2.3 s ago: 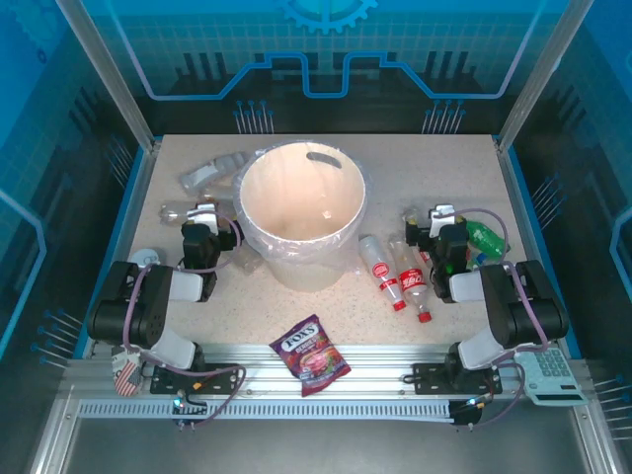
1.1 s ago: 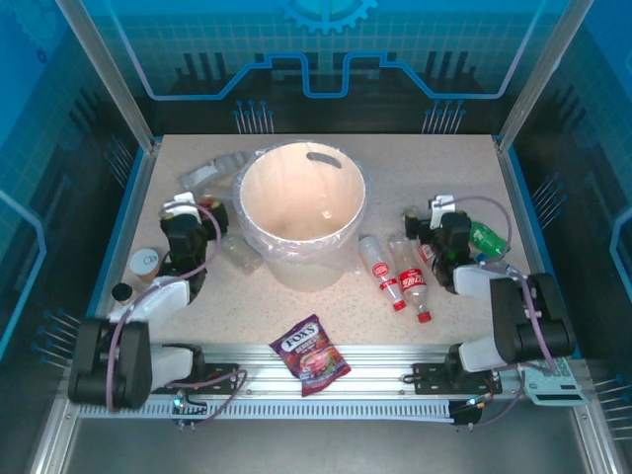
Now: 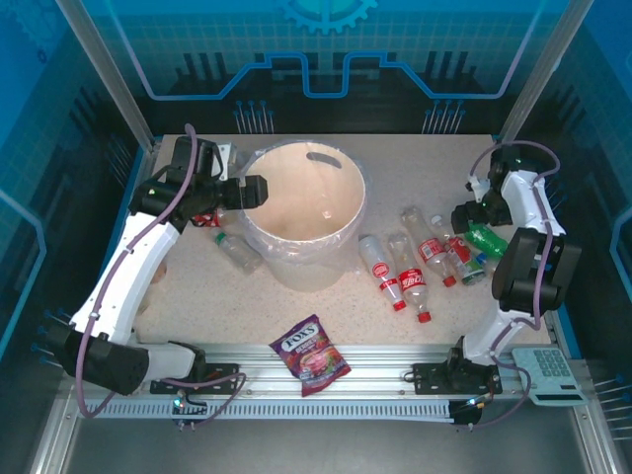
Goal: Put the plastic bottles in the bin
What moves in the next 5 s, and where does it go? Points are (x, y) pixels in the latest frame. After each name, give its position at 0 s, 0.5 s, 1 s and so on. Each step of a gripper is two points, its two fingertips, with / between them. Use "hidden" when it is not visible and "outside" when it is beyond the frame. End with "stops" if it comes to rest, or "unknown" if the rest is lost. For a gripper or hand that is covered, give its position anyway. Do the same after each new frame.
cream bin with plastic liner: (303, 213) (303, 213) (303, 213) (311, 211) (318, 209) (322, 209) (326, 208) (329, 208) (333, 208) (333, 208) (338, 212)
green bottle with yellow cap: (483, 237) (484, 238) (487, 239) (492, 232) (483, 214) (419, 155) (386, 166) (361, 194) (336, 222) (338, 227) (341, 231)
robot's left gripper: (226, 193)/(261, 190) (233, 200)/(265, 196) (238, 197)/(268, 191) (248, 187)/(276, 182) (254, 182)/(281, 178) (257, 179)/(284, 175) (266, 180)/(292, 177) stops
robot's right gripper: (461, 231)/(495, 225) (471, 234)/(504, 232) (465, 239)/(497, 238) (467, 240)/(493, 240) (478, 211)/(503, 211) (403, 149)/(431, 140) (312, 183)/(333, 168) (317, 219)/(336, 206) (318, 233)/(341, 219) (315, 232)/(342, 211) (359, 194)/(395, 170)

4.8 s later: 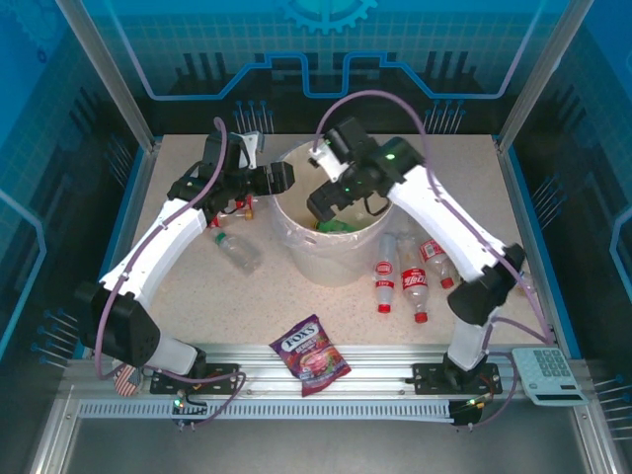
cream bin with plastic liner: (333, 208) (344, 217) (345, 220) (340, 219) (337, 217) (335, 216) (334, 213) stops
green bottle with yellow cap: (339, 228) (343, 234) (347, 238) (347, 237) (345, 236) (341, 234) (338, 230) (339, 226) stops
white-capped bottle with red and green label: hidden (466, 252) (467, 252) (467, 252) (467, 252) (466, 251) (461, 248) (456, 234) (413, 185) (371, 137) (354, 159)
clear Coca-Cola bottle with red cap: (430, 246) (437, 245) (440, 245) (441, 245) (441, 245) (438, 245) (426, 242) (428, 241) (444, 241) (460, 242) (461, 242)
robot's right gripper: (319, 209)/(349, 184) (413, 188)/(454, 181) (409, 186)/(444, 184) (466, 194)/(510, 199) (459, 247)/(492, 252) (453, 247)/(478, 251) (446, 250)/(471, 255) (446, 239)/(466, 244) (452, 181)/(474, 186) (360, 139)/(378, 136) (314, 184)/(332, 177)

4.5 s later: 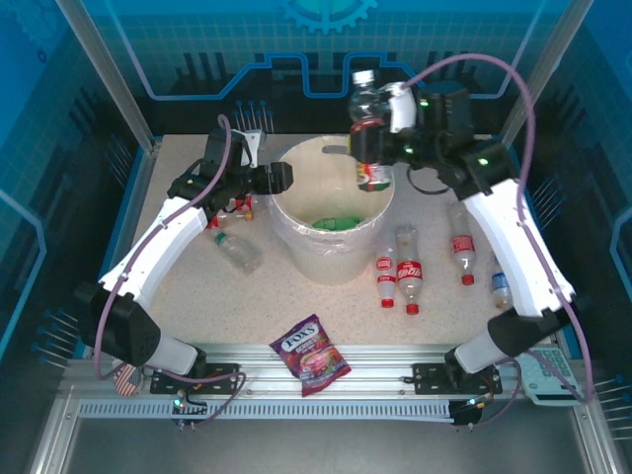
white-capped bottle with red and green label: (368, 133) (353, 161) (338, 189) hidden hidden hidden hidden hidden hidden hidden hidden
clear Coca-Cola bottle with red cap: (461, 242) (461, 242) (461, 242) (455, 242) (447, 241) (442, 241) (446, 241) (452, 242) stops
robot's right gripper: (350, 141)/(368, 137) (314, 186)/(332, 178) (322, 209)/(341, 200) (318, 216)/(342, 204) (315, 207)/(346, 189) (406, 193)/(449, 184) (489, 262)/(530, 273) (493, 266)/(526, 288) (487, 273)/(514, 296) (490, 278)/(510, 295) (490, 271)/(506, 286)

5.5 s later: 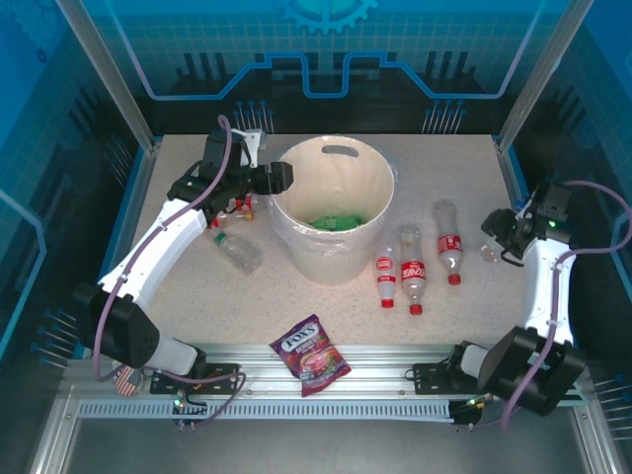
clear bottle with blue cap and label: (505, 232) (420, 180) (343, 178) (317, 197) (319, 211) (321, 221) stops
robot's right gripper: (489, 227)/(506, 240) (413, 179)/(430, 184) (308, 182)/(325, 180) (309, 206)/(327, 202) (309, 227)/(329, 222) (304, 230)/(336, 219) (311, 194)/(346, 181) (416, 175)/(459, 173) (434, 233)/(466, 236) (427, 240)/(458, 243) (426, 244)/(450, 246)

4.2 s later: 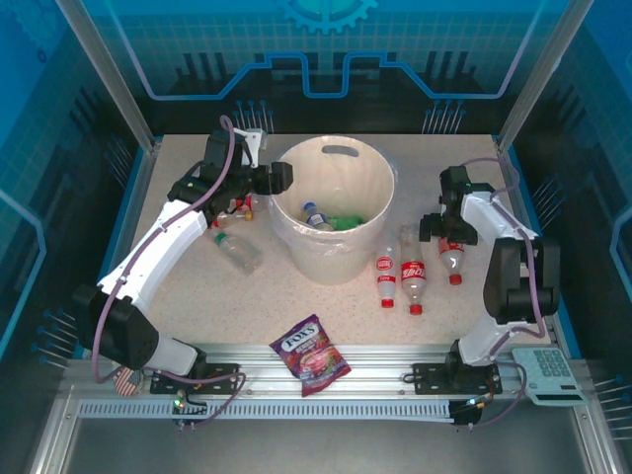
clear Coca-Cola bottle with red cap: (450, 242) (451, 237) (451, 232) (452, 214) (436, 163) (342, 150) (331, 167) (325, 186) (322, 206) (327, 216) (327, 215)
robot's right gripper: (428, 239)/(460, 242) (427, 242)/(456, 244) (429, 243)/(447, 244) (440, 217)/(456, 222) (418, 169)/(434, 170) (325, 160)/(339, 155) (317, 189)/(331, 183) (320, 212)/(333, 206) (315, 217)/(338, 206) (313, 203)/(342, 189) (358, 175)/(394, 163)

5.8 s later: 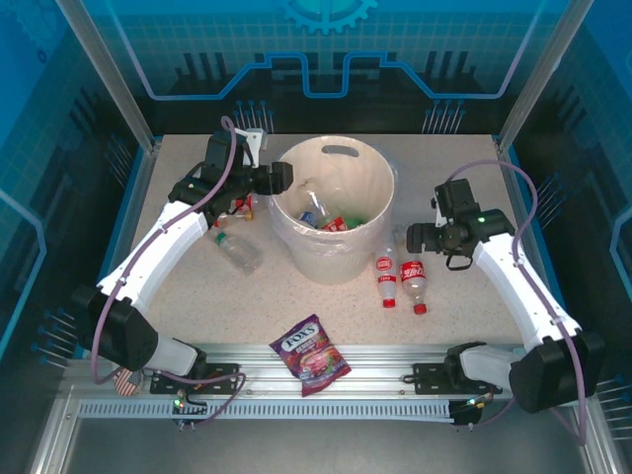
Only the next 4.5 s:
clear Coca-Cola bottle with red cap: (411, 269) (411, 269) (422, 268) (425, 266) (430, 230) (431, 166) (354, 152) (331, 192) (328, 203) (324, 210)
robot's right gripper: (416, 242)/(452, 243) (403, 258)/(435, 261) (408, 267)/(436, 270) (412, 264)/(433, 267) (416, 241)/(435, 244) (418, 156)/(439, 158) (336, 148)/(355, 144) (314, 196)/(331, 190) (310, 213)/(328, 207) (306, 210)/(334, 199)

